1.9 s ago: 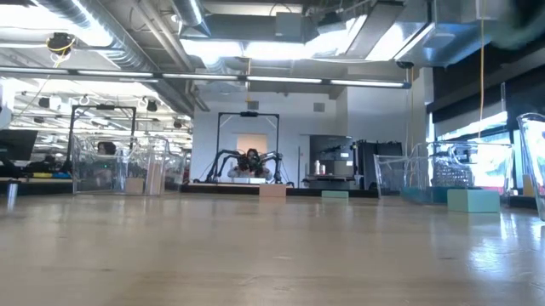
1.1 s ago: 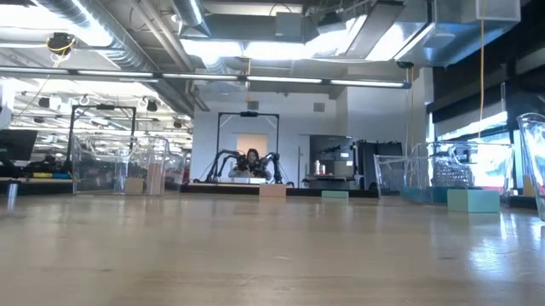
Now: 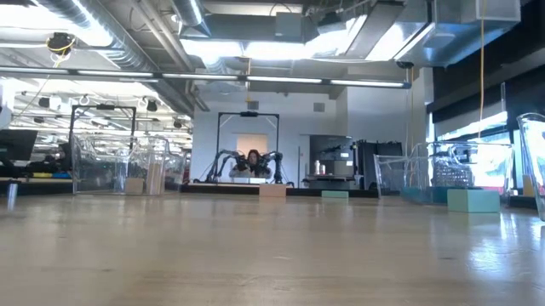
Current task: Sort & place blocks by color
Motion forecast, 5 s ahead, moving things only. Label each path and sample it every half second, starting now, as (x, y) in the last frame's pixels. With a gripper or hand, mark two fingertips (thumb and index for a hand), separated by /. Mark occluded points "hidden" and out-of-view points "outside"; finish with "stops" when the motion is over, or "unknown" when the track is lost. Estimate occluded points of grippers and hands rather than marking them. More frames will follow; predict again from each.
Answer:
thick green block: (473, 201) (473, 201) (473, 201) (473, 201) (473, 201) (473, 201) (449, 200) (417, 199) (387, 198) stops
robot's right gripper: outside (452, 71)/(452, 71) (422, 95)/(425, 98) (427, 145)/(436, 145) (448, 176)/(464, 173) (447, 187)/(466, 186) (445, 195)/(464, 194) (384, 181)/(399, 186) (371, 174)/(376, 182) (387, 173)/(378, 175) (393, 193)/(379, 190)

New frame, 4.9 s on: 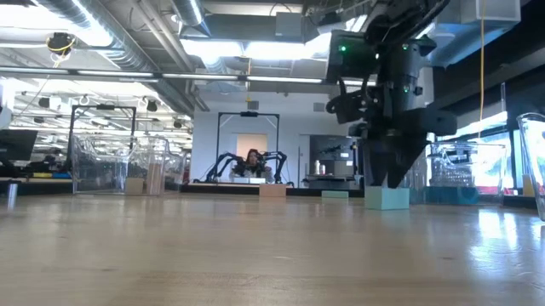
thick green block: (387, 198) (379, 194) (367, 194) (358, 194) (352, 193) (349, 196) (353, 186) (358, 171) (390, 142) (465, 82) hidden
robot's left gripper: (178, 1)/outside (175, 6)/outside (172, 9)/(165, 3) (172, 9)/(165, 3) (172, 9)/(165, 3) (172, 9)/(165, 3) (172, 9)/(165, 3) (172, 9)/(164, 4) (170, 11)/(163, 5) (171, 11)/(163, 6) (177, 13)/(170, 8)
robot's right gripper: (392, 189)/(378, 186) (386, 195)/(372, 192) (380, 200)/(366, 197) (369, 202)/(357, 199) (359, 194)/(349, 192) (361, 190)/(350, 188) (362, 212)/(350, 209) (359, 205)/(352, 204) (397, 147)/(387, 146) (464, 89)/(451, 91) outside

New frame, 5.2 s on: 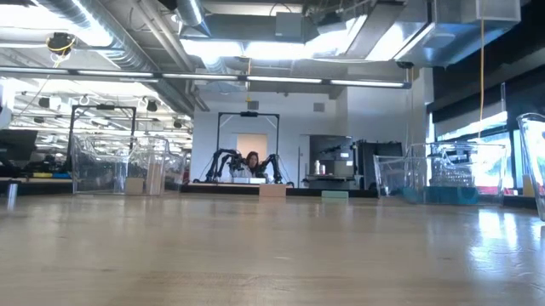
robot's left gripper: (178, 13)/(172, 9) (188, 24)/(183, 20) (206, 41)/(205, 38) (247, 58)/(248, 55) (264, 112)/(265, 112) (262, 145)/(262, 146) (255, 141)/(255, 143) (268, 143)/(268, 144) stops
robot's right gripper: outside outside outside outside outside outside outside outside (522, 13)/(522, 39) (507, 15)/(511, 41) outside

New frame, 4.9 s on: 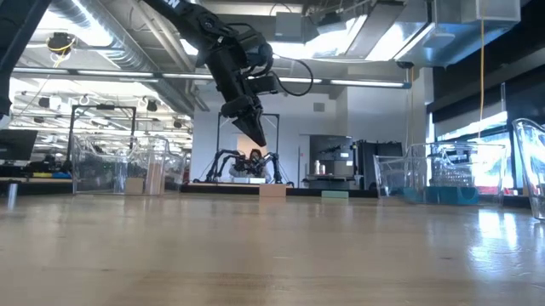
operator's hand: outside outside outside outside outside (19, 21)/(65, 101) (5, 68)/(45, 142) (11, 94)/(44, 175) (19, 82)/(45, 167) outside outside
robot's left gripper: (267, 146)/(266, 147) (269, 145)/(267, 146) (277, 137)/(274, 139) (279, 145)/(277, 147) (279, 154)/(276, 156) (275, 172)/(273, 176) (267, 178)/(266, 180) (269, 184)/(268, 186) (271, 184)/(270, 188) (274, 182)/(274, 186) (269, 187)/(269, 188)
robot's right gripper: outside outside outside outside (517, 4)/(500, 34) (464, 30)/(464, 46) (463, 30)/(463, 46) (463, 30)/(463, 46) stops

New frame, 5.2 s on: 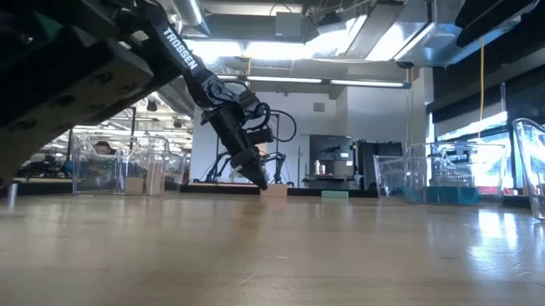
peach block: (273, 190) (270, 190) (252, 172) (221, 151) (180, 127) (149, 124) (131, 153) (118, 184) stops
robot's left gripper: (267, 188)/(267, 189) (259, 193)/(259, 194) (248, 175)/(247, 175) (224, 134)/(222, 133) (171, 102)/(173, 102) (143, 131)/(149, 133) (131, 158)/(137, 162) (135, 159)/(143, 162) (153, 158)/(160, 158) (188, 133)/(194, 131) (191, 127)/(196, 125)
robot's right gripper: (460, 25)/(461, 44) (460, 24)/(461, 43) (460, 25)/(461, 44) (436, 22)/(441, 36) (423, 36)/(433, 46) (421, 38)/(432, 47) (421, 37)/(431, 47) (421, 37)/(431, 47) (396, 37)/(411, 45) (317, 71)/(335, 79) (315, 132)/(315, 132)

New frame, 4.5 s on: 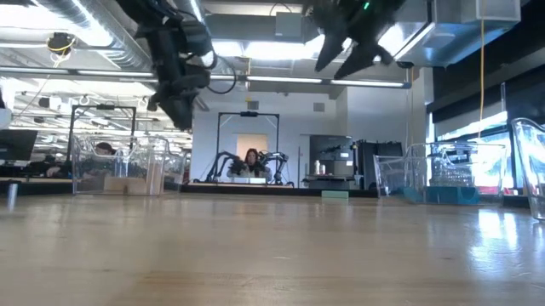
flat green block: (335, 195) (335, 195) (335, 195) (330, 195) (325, 195) (319, 196) (311, 197) stops
robot's right gripper: (317, 71)/(335, 79) (315, 132)/(315, 132) (325, 172)/(325, 172) (333, 187)/(333, 187) (336, 193)/(336, 193) (325, 201)/(325, 201) (316, 204)/(316, 204) (305, 169)/(307, 168) (319, 186)/(314, 182) (313, 197)/(311, 194) (320, 208)/(318, 206)

